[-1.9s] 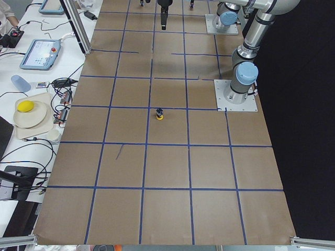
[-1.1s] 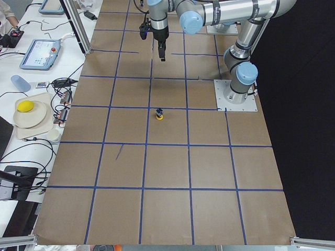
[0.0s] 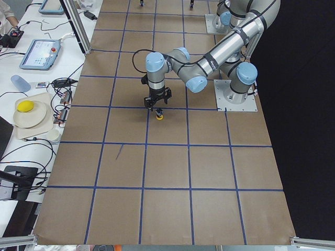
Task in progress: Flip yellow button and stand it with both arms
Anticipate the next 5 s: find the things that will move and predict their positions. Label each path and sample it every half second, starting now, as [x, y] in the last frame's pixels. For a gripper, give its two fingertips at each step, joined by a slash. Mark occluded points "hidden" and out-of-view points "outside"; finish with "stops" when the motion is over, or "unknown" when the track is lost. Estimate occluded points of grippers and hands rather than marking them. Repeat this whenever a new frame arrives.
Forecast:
yellow push button with black body: [160, 114] [160, 114] [160, 114] [160, 114] [160, 114] [160, 114] hidden hidden [150, 26] [155, 14] [160, 1]
robot's left gripper: [153, 110]/[166, 104] [152, 109]/[166, 105] [153, 113]/[166, 109] [155, 116]/[166, 111] [155, 115]/[166, 110] [157, 114]/[164, 111] [155, 105]/[160, 103] [151, 75]/[155, 72] [149, 43]/[152, 39] [156, 16]/[159, 12] [160, 2]/outside

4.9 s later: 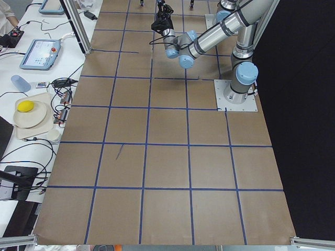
robot's left gripper: [159, 4]/[163, 1] outside outside outside outside outside outside [154, 3]/outside [149, 8]/outside [157, 30]/[159, 18] [161, 37]/[162, 27]

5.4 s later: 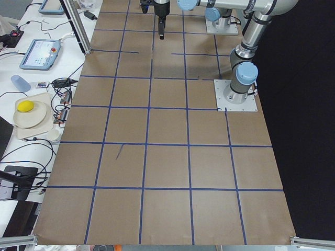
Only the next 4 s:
robot's right gripper: outside [162, 1]/outside [163, 1]/outside [166, 1]/outside outside outside outside outside outside

